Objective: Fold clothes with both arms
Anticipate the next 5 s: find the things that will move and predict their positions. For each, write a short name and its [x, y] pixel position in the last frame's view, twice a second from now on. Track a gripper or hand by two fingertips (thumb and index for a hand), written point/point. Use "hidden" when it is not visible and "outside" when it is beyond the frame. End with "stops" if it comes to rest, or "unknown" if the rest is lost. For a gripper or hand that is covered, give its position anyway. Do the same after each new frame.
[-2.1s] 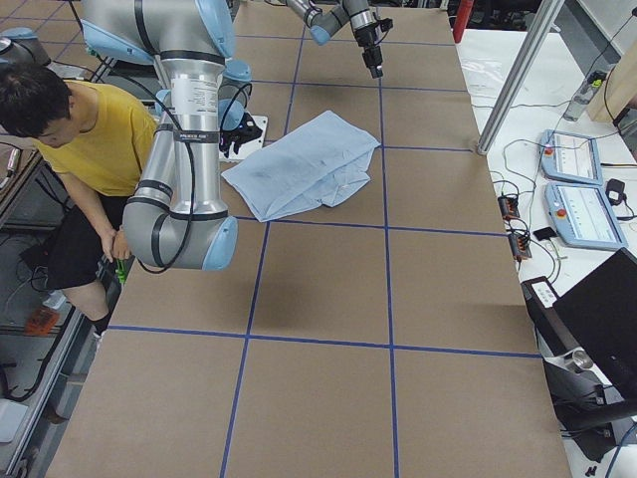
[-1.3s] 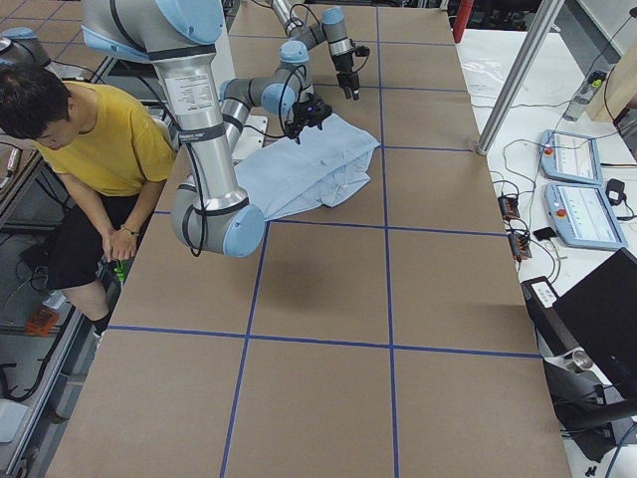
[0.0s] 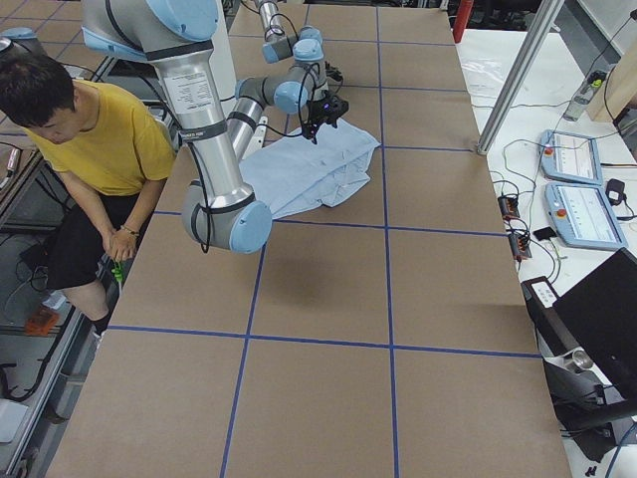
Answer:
light blue shirt: [307, 165] [315, 160] [328, 153] [352, 142] stops
robot's left gripper: [318, 116]/[324, 121] [326, 119]/[327, 120] [363, 104]/[363, 104] [407, 112]/[407, 112] [412, 112]/[414, 113] [398, 102]/[400, 106] stops
robot's right gripper: [334, 129]/[316, 144] [334, 133]/[316, 147] [335, 133]/[316, 148] [336, 133]/[318, 147] [338, 132]/[322, 148] [311, 138]/[307, 154] [302, 140]/[307, 153] [302, 140]/[309, 150] [300, 144]/[308, 154] [304, 155]/[313, 164] [302, 179]/[310, 188]

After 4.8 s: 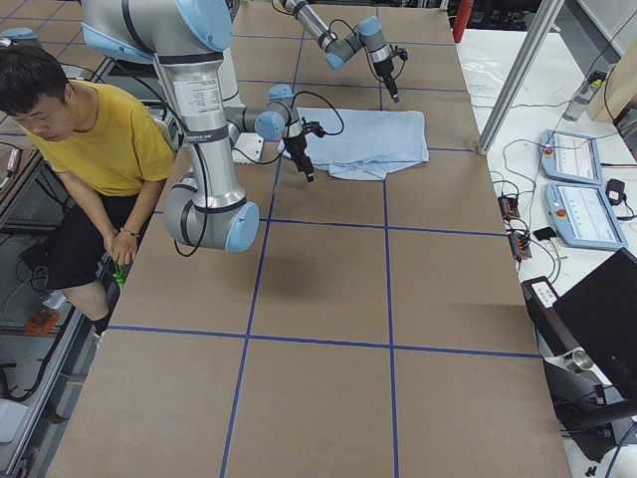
hand on the left: [116, 250]/[112, 259] [116, 251]/[111, 261] [100, 237]/[94, 245] [83, 220]/[74, 227] [77, 203]/[70, 213] [77, 203]/[68, 213] [78, 202]/[68, 212] [79, 200]/[68, 210] [80, 198]/[68, 208] [56, 204]/[71, 212] [55, 207]/[75, 216]
robot's right gripper: [302, 173]/[311, 182] [306, 172]/[309, 184] [314, 149]/[303, 166] [308, 139]/[292, 153] [300, 138]/[283, 149] [294, 138]/[277, 148] [290, 142]/[274, 151] [290, 144]/[274, 153] stops

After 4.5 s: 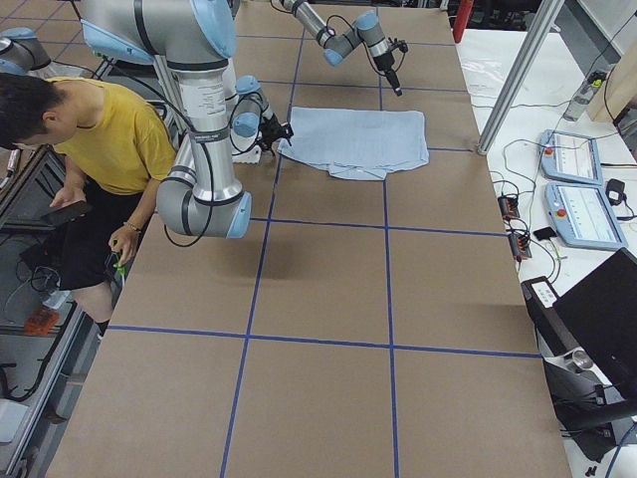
black smartphone: [67, 213] [66, 215] [66, 217] [64, 218] [62, 220] [68, 210] [75, 201] hidden hidden hidden hidden
hand on the left: [54, 204]/[72, 212] [56, 207]/[75, 216] [57, 209]/[79, 220] [51, 211]/[69, 219] [43, 212]/[54, 217] [60, 202]/[64, 214] [76, 193]/[74, 211] [79, 202]/[75, 219] [77, 217]/[73, 231] [74, 230]/[70, 240] [74, 228]/[69, 238]
robot's left gripper: [397, 93]/[400, 97] [397, 93]/[400, 97] [397, 93]/[400, 96] [395, 91]/[397, 94] [359, 91]/[363, 92] [316, 99]/[321, 100] [300, 106]/[304, 108] [295, 109]/[299, 111] [296, 111]/[297, 111] [296, 111]/[296, 111] [295, 102]/[295, 102]
robot's right gripper: [290, 146]/[275, 155] [289, 147]/[276, 155] [286, 150]/[282, 151] [287, 148]/[287, 148] [286, 145]/[286, 145] [286, 145]/[286, 145] [286, 145]/[286, 145] [285, 145]/[285, 145] [285, 145]/[285, 145] [285, 145]/[285, 145] [287, 139]/[287, 139]

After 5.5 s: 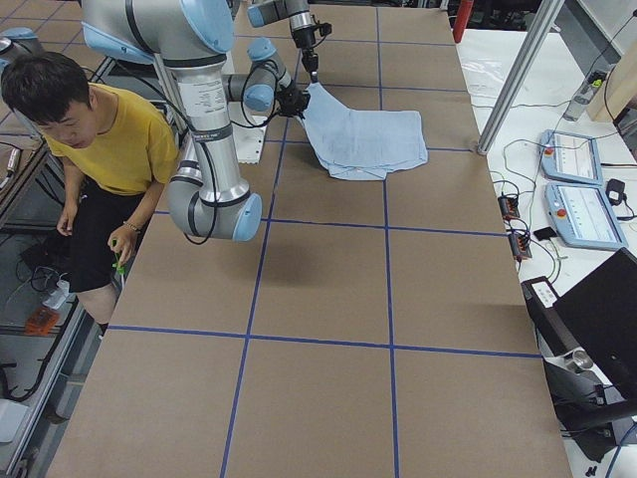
light blue shirt: [364, 138] [375, 141] [380, 142] [384, 142] stops
green-handled reacher stick: [121, 273] [118, 273] [115, 270] [113, 266] [111, 265] [111, 265] stops
hand on the left: [73, 227]/[67, 236] [106, 252]/[100, 263] [113, 249]/[107, 260] [115, 242]/[109, 253] [117, 238]/[111, 250] [117, 238]/[111, 250] [116, 239]/[110, 251] [114, 240]/[109, 252] [113, 242]/[108, 254] stops
hand on the right: [110, 248]/[119, 265] [107, 249]/[112, 263] [103, 235]/[106, 249] [98, 218]/[99, 232] [97, 211]/[96, 225] [96, 210]/[94, 226] [94, 211]/[91, 227] [91, 211]/[89, 228] stops
robot's left gripper: [318, 84]/[318, 84] [363, 86]/[363, 86] [394, 97]/[394, 97] [409, 104]/[409, 104] [412, 108]/[412, 108] [413, 108]/[413, 108] [415, 106]/[415, 106] [417, 100]/[420, 103] [423, 88]/[425, 92] [414, 77]/[414, 82] [404, 41]/[400, 49]
robot's right gripper: [305, 119]/[305, 119] [347, 115]/[347, 115] [384, 127]/[384, 127] [405, 140]/[405, 140] [412, 145]/[412, 145] [415, 151]/[415, 151] [416, 152]/[415, 153] [423, 157]/[412, 167] [432, 175]/[420, 192] [433, 219]/[431, 241] [429, 248]/[432, 274]

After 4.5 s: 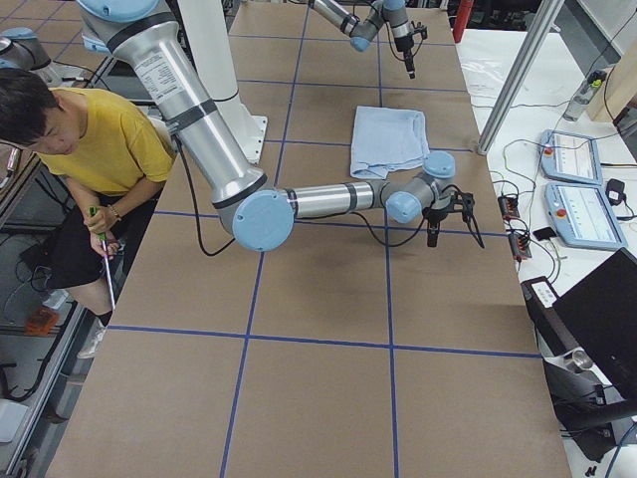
green-handled reacher stick: [108, 267] [107, 268] [106, 268] [105, 269] [105, 271] [105, 271] [105, 271] [105, 273] [105, 274] [102, 278] [85, 298]
hand on the left: [112, 244]/[107, 256] [110, 240]/[104, 252] [107, 235]/[101, 247] [106, 233]/[100, 245] [106, 233]/[101, 244] [106, 232]/[102, 243] [105, 230]/[101, 241] [105, 229]/[100, 240] [104, 227]/[99, 238] [101, 226]/[95, 237] [89, 228]/[81, 239]
robot's left gripper: [413, 74]/[413, 79] [403, 37]/[398, 45] [386, 9]/[380, 18] [375, 7]/[369, 16] [373, 7]/[367, 15] [375, 7]/[368, 16] [378, 7]/[370, 15] stops
robot's right gripper: [434, 224]/[432, 246] [428, 249]/[431, 276] [416, 268]/[421, 297] [391, 266]/[395, 296] [384, 268]/[389, 298] [384, 265]/[389, 294] [386, 265]/[392, 294] [384, 261]/[390, 289] stops

